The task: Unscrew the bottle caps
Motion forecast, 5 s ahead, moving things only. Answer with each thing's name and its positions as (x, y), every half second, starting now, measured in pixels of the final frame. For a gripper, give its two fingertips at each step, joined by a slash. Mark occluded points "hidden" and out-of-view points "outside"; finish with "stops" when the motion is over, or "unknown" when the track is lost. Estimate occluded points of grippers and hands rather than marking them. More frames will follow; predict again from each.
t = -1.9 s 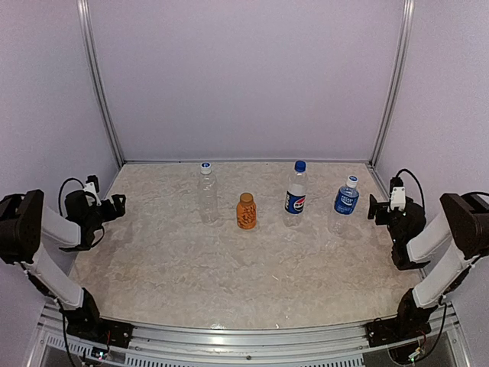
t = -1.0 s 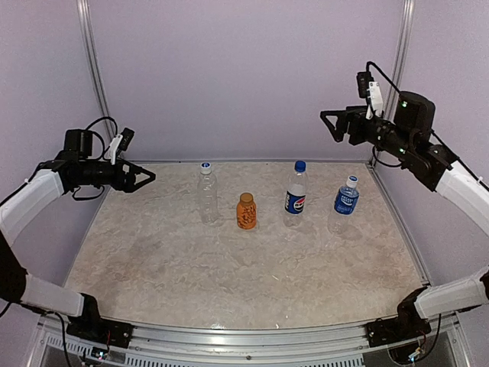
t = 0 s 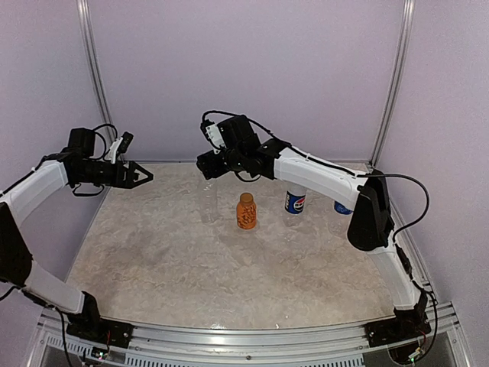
clear plastic bottle: (208, 194) (204, 197) (182, 184) (160, 182) (155, 176) (154, 165) (160, 175) (157, 163) (158, 164) (157, 168) (147, 184)
white and blue bottle cap: hidden hidden (190, 137) (183, 146) (181, 142) (182, 132) (194, 161) (196, 161) (197, 162) (196, 165) (185, 182)
robot's left gripper: (138, 177)/(152, 177) (140, 177)/(153, 178) (136, 169)/(149, 183) (143, 172)/(154, 207) (150, 175)/(162, 199) (157, 183)/(162, 198) (154, 167)/(161, 189) (148, 142)/(156, 163) (149, 144)/(156, 164) (150, 149)/(157, 169) (142, 178)/(145, 200)
robot's right gripper: (199, 165)/(220, 156) (201, 171)/(206, 168) (192, 153)/(199, 151) (166, 146)/(173, 143) (169, 147)/(175, 144) (169, 135)/(177, 132) (186, 147)/(211, 138) (195, 166)/(207, 162) (197, 165)/(202, 163) (196, 166)/(199, 165) (178, 191)/(182, 182)

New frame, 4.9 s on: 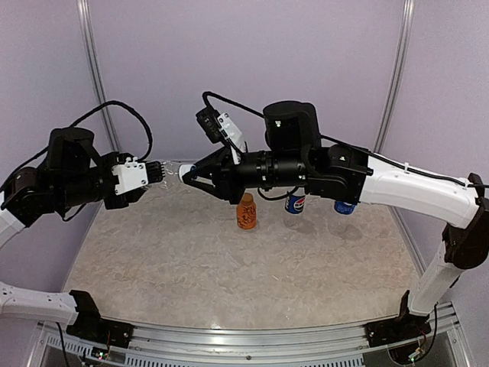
clear plastic bottle: (149, 176) (140, 221) (145, 207) (152, 187) (158, 171) (157, 171) (147, 206) (141, 228) (148, 198) (157, 173) (158, 174)
white and blue bottle cap: (187, 174) (177, 223) (187, 200) (193, 180) (198, 164) (196, 164) (186, 205) (181, 231) (188, 196) (197, 168) (198, 170)
robot's left gripper: (146, 164)/(150, 186) (135, 226)/(132, 247) (147, 206)/(148, 227) (151, 161)/(157, 181) (152, 156)/(158, 176) (152, 157)/(158, 177) (148, 181)/(150, 203) (146, 222)/(143, 243) (150, 185)/(153, 204) (152, 162)/(157, 180) (152, 160)/(157, 179)
robot's right gripper: (185, 179)/(190, 174) (181, 238)/(179, 228) (194, 245)/(197, 196) (190, 175)/(215, 151) (192, 160)/(207, 154) (195, 167)/(201, 164) (184, 202)/(188, 191) (187, 245)/(183, 235) (191, 234)/(206, 177) (195, 154)/(223, 140) (194, 164)/(210, 160)

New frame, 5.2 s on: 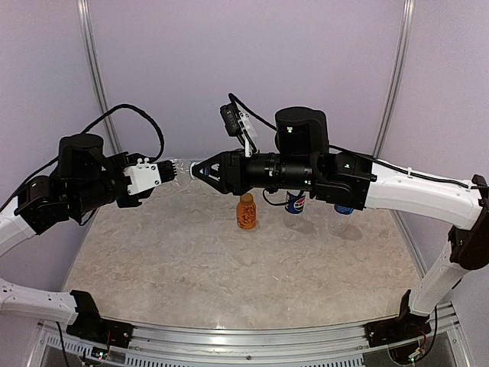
clear plastic bottle: (158, 174) (153, 187) (144, 230) (141, 210) (133, 171) (119, 173) (114, 178) (114, 179) (118, 179) (127, 178) (186, 176)
white and blue bottle cap: (198, 171) (195, 183) hidden (222, 227) hidden hidden (253, 281) stops
robot's left gripper: (153, 160)/(157, 178) (153, 174)/(156, 193) (149, 228)/(147, 247) (141, 218)/(141, 235) (127, 170)/(134, 179) (126, 183)/(131, 193) (127, 188)/(130, 203) (130, 190)/(132, 207) (133, 192)/(135, 209) (133, 182)/(138, 220) (96, 191)/(116, 208)
robot's right gripper: (194, 170)/(204, 167) (192, 187)/(197, 181) (199, 238)/(197, 228) (217, 217)/(217, 207) (238, 247)/(243, 240) (246, 290)/(258, 277) (199, 239)/(222, 212) (127, 146)/(145, 117) (109, 147)/(116, 133) (114, 145)/(120, 136) (177, 148)/(184, 142)

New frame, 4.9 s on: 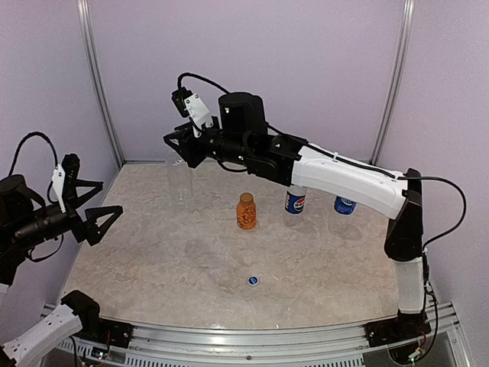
clear plastic bottle: (180, 174) (209, 183) (211, 187) (211, 187) (211, 187) (211, 187) (211, 187) (211, 187) hidden (211, 187) (211, 187)
small orange bottle: (246, 213) (246, 213) (246, 213) (246, 213) (246, 213) (246, 213) (245, 213) (221, 214) (162, 213) (143, 201) (142, 198)
brown bottle cap: (246, 197) (246, 197) (246, 197) (246, 197) (246, 197) (246, 197) hidden hidden (174, 194) (157, 185) (157, 178)
robot's left gripper: (102, 185)/(122, 208) (99, 209)/(118, 213) (101, 210)/(120, 214) (103, 210)/(121, 214) (104, 210)/(122, 213) (108, 212)/(126, 215) (109, 212)/(126, 215) (111, 212)/(127, 217) (126, 198)/(133, 231) (142, 193)/(149, 220) (146, 194)/(150, 218)
robot's right gripper: (167, 139)/(175, 133) (199, 159)/(206, 155) (200, 163)/(206, 159) (196, 173)/(213, 163) (201, 156)/(227, 143) (228, 193)/(254, 180) (236, 203)/(249, 196) (236, 206)/(246, 201) (163, 195)/(172, 187) (146, 189)/(155, 180) (146, 182)/(155, 172)

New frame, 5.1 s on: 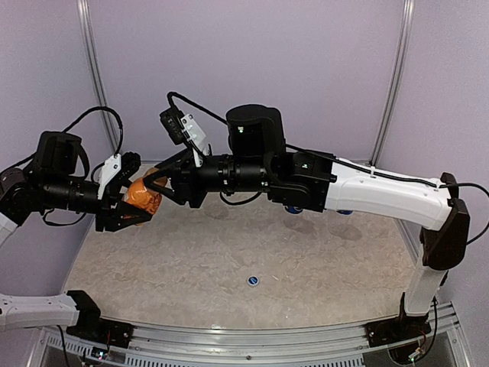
small orange bottle: (142, 197) (143, 181) (150, 173) (151, 174) (147, 197) (143, 229) (146, 228) (148, 211) (154, 190) (153, 190) (148, 214)
brown bottle cap: (157, 177) (160, 171) (171, 177) (173, 177) (170, 197) (166, 228) (169, 228) (170, 206) (175, 185) (173, 185) (170, 212)
robot's left gripper: (146, 197)/(150, 215) (146, 173)/(154, 196) (145, 157)/(154, 179) (146, 159)/(154, 180) (144, 180)/(149, 205) (148, 224)/(145, 250) (147, 224)/(144, 249) (146, 202)/(149, 226) (148, 171)/(156, 195) (147, 171)/(155, 195) (146, 209)/(148, 234)
robot's right gripper: (146, 181)/(155, 172) (162, 183)/(185, 167) (166, 174)/(184, 166) (164, 177)/(172, 174) (160, 199)/(167, 190) (162, 245)/(161, 226) (178, 248)/(174, 218) (182, 218)/(200, 168) (163, 176)/(185, 165) (167, 189)/(176, 184) (164, 232)/(169, 216)

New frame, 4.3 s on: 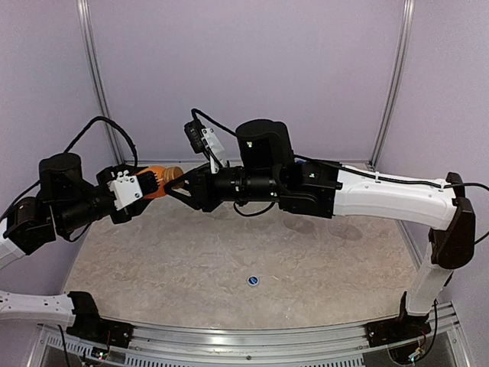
small orange bottle: (154, 182) (150, 206) (145, 230) (139, 234) (132, 206) (121, 209) (121, 218) (120, 215) (120, 213) stops
brown bottle cap: (174, 177) (171, 203) (168, 230) (185, 238) (234, 214) hidden (279, 281) stops
robot's left gripper: (147, 170)/(156, 194) (146, 190)/(152, 215) (146, 236)/(143, 261) (146, 233)/(144, 258) (134, 203)/(141, 224) (125, 213)/(132, 233) (125, 218)/(130, 238) (125, 213)/(128, 235) (126, 210)/(129, 233) stops
robot's right gripper: (168, 188)/(177, 183) (166, 211)/(174, 201) (170, 255)/(167, 238) (181, 251)/(178, 236) (229, 204)/(238, 193) (279, 285)/(288, 279) (265, 287)/(292, 270) (154, 190)/(176, 153) (121, 199)/(131, 171) (120, 201)/(125, 186) (120, 204)/(126, 186)

